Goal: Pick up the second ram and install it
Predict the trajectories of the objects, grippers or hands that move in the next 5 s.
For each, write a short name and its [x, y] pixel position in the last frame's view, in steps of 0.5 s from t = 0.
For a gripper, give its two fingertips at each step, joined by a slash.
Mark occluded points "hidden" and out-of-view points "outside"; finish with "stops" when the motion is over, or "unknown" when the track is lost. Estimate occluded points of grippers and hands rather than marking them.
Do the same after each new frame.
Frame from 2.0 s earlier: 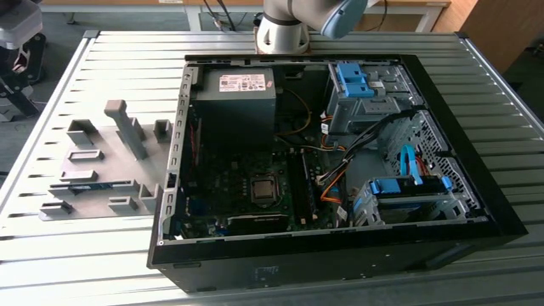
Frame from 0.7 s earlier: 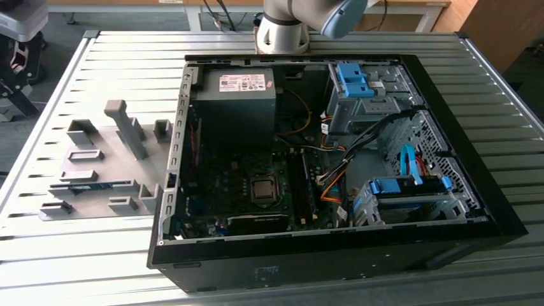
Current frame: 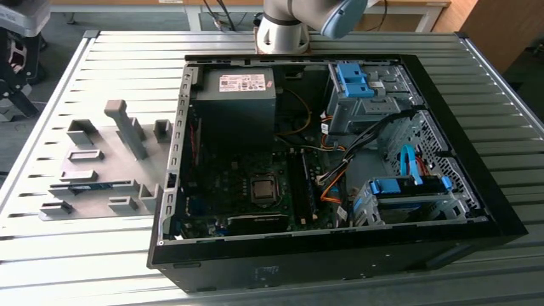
gripper: [33, 120]/[33, 120] [32, 120]/[32, 120] [32, 121]/[32, 121] [32, 122]/[32, 122] [33, 123]/[33, 123] [34, 125]/[34, 125] [34, 126]/[34, 126] [34, 126]/[34, 126] [36, 128]/[36, 128] [39, 125]/[34, 132] [42, 121]/[29, 139]

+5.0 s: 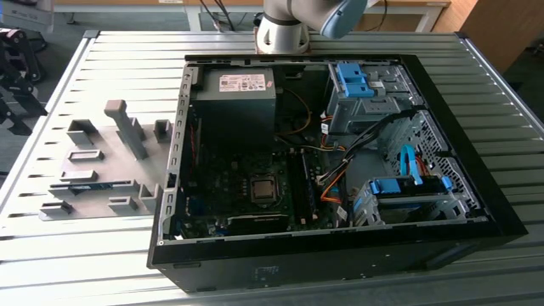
gripper: [42, 121]/[29, 139] [43, 125]/[30, 144] [47, 129]/[34, 148] [50, 133]/[37, 152] [53, 137]/[40, 155] [53, 137]/[41, 155] [54, 139]/[43, 157] [58, 143]/[47, 161] [61, 146]/[50, 164] [63, 149]/[53, 167] [65, 151]/[56, 169]

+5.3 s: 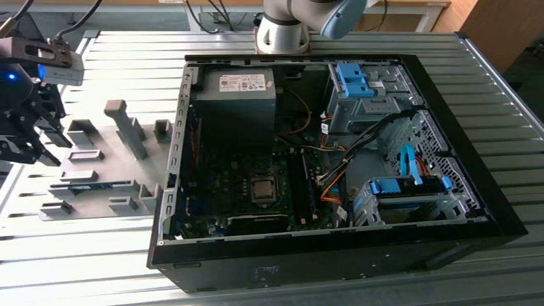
gripper: [66, 152]/[57, 170] [67, 154]/[58, 171] [68, 154]/[58, 171] [69, 156]/[60, 173] [70, 157]/[61, 174] [71, 159]/[62, 176] [73, 163]/[64, 180] [74, 165]/[66, 182] [75, 166]/[67, 183] [77, 168]/[68, 185] [79, 170]/[71, 187]

